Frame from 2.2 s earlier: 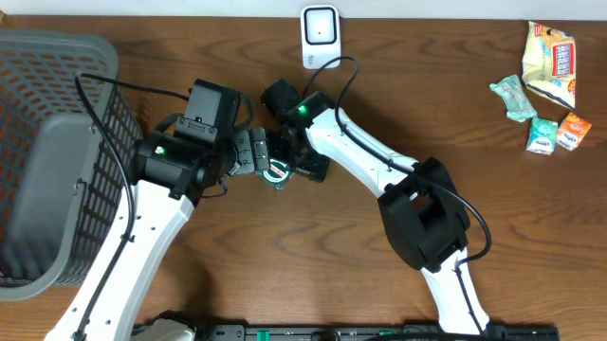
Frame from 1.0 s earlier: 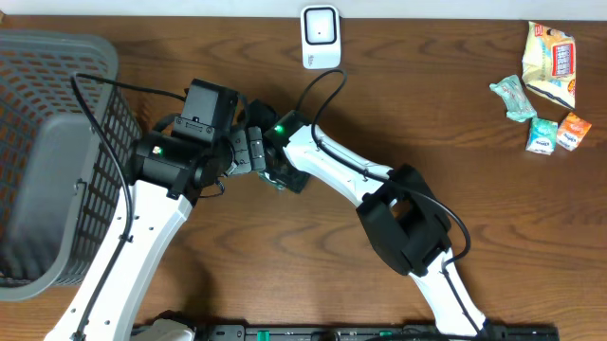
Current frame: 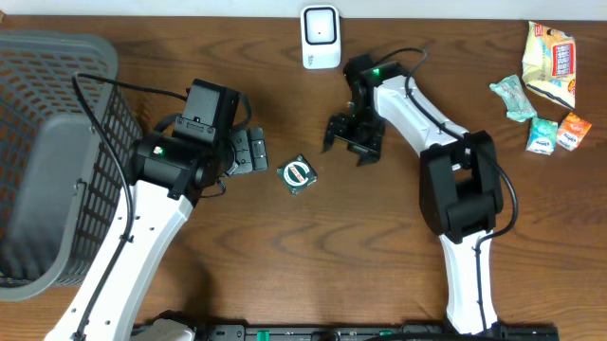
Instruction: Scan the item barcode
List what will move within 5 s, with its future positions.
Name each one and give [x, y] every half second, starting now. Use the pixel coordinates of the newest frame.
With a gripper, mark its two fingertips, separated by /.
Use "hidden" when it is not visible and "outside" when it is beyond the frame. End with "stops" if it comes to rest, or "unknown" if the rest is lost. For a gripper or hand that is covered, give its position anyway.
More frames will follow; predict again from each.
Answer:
small dark green box with round label: [297, 174] [295, 176] [302, 173] [324, 161] [346, 148] [349, 146] [348, 147] [348, 147] [346, 146] hidden [338, 142]
robot's right gripper: [326, 151]/[356, 162] [286, 165]/[317, 182] [282, 174]/[309, 188] [302, 168]/[325, 173] [339, 140]/[363, 132] [335, 140]/[370, 124] [336, 133]/[376, 152] [330, 138]/[358, 167] [328, 142]/[356, 157] [321, 156]/[349, 155] [315, 140]/[354, 136]

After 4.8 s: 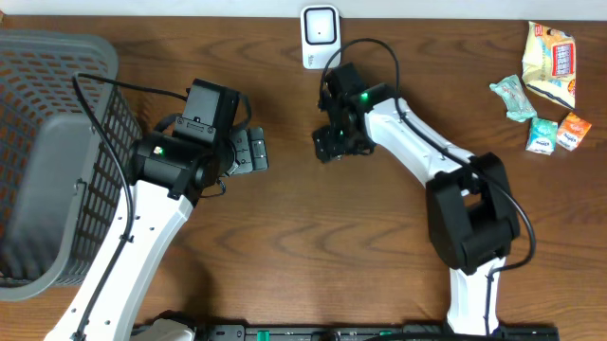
robot's right gripper: [319, 153]/[349, 143] [318, 130]/[357, 145] [320, 134]/[351, 151] [324, 144]/[350, 151] [333, 157]/[357, 148] [333, 145]/[370, 127] [327, 146]/[365, 131] [323, 148]/[361, 134] [323, 147]/[361, 132] [333, 144]/[371, 128] [336, 154]/[371, 132]

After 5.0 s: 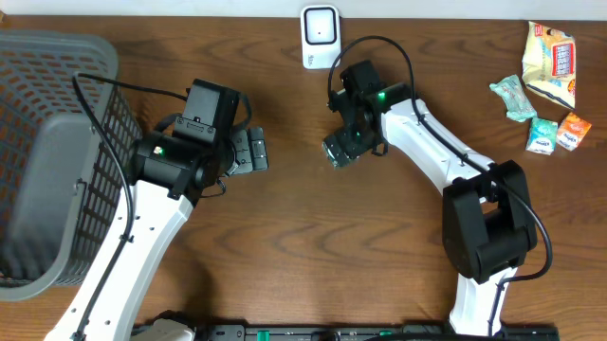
small dark green box with round label: [340, 151] [340, 151] [340, 151] [340, 151] [340, 151] [340, 151] [340, 150] [345, 155] [353, 163] [350, 163] [348, 164]
robot's right gripper: [336, 154]/[371, 132] [332, 153]/[366, 131] [324, 147]/[363, 133] [302, 136]/[339, 150] [332, 132]/[361, 162] [328, 126]/[356, 158] [327, 132]/[351, 160] [341, 149]/[366, 173] [345, 152]/[371, 168] [338, 156]/[362, 170] [339, 158]/[360, 170]

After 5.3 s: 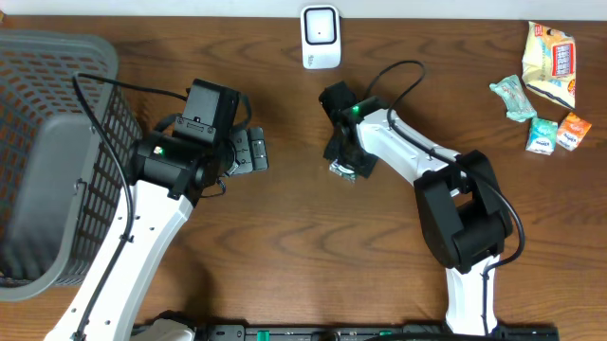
small dark green box with round label: [346, 165] [341, 156] [336, 137] [334, 78] [333, 19] hidden [322, 11] [337, 28] [361, 54] stops
robot's right gripper: [336, 157]/[359, 167] [332, 149]/[353, 156] [326, 126]/[348, 131] [316, 76]/[339, 79] [327, 14]/[350, 17] outside [310, 12]/[334, 10] [318, 15]/[343, 13] [460, 1]/[489, 7] [431, 12]/[458, 15] [361, 41]/[361, 41]

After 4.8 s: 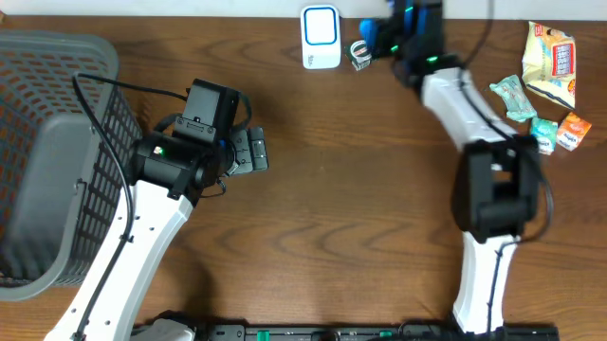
small dark green box with round label: [360, 54] [360, 54] [361, 53] [384, 72] [390, 79] [390, 81] hidden [457, 85] [458, 86] [460, 87] hidden
yellow snack bag: [550, 64] [550, 64] [550, 64] [550, 64] [550, 64] [550, 64] [550, 64] [550, 64] [550, 64] [550, 64] [579, 63]
robot's right gripper: [365, 25]/[381, 23] [363, 36]/[363, 36] [368, 53]/[368, 53] [431, 75]/[431, 75] [394, 44]/[394, 44] [369, 60]/[369, 60] [393, 84]/[393, 84] [498, 83]/[498, 83] [438, 64]/[439, 64] [447, 81]/[447, 81] [509, 97]/[509, 97]

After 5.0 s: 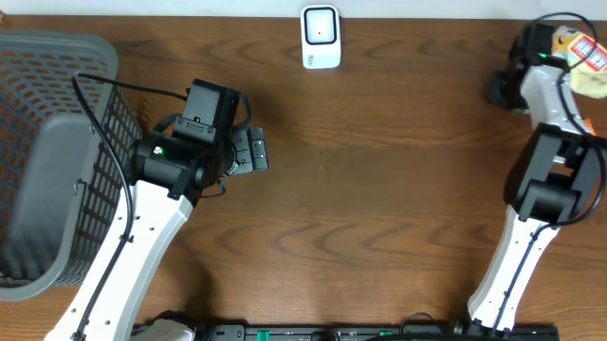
robot's right gripper: [509, 97]/[509, 97] [483, 34]/[507, 37] [447, 100]/[512, 98] [450, 203]/[510, 210] [459, 218]/[519, 232] [447, 196]/[503, 205] [452, 192]/[505, 197] [449, 182]/[504, 180] [451, 187]/[503, 190] [448, 191]/[499, 193] [437, 193]/[488, 192]

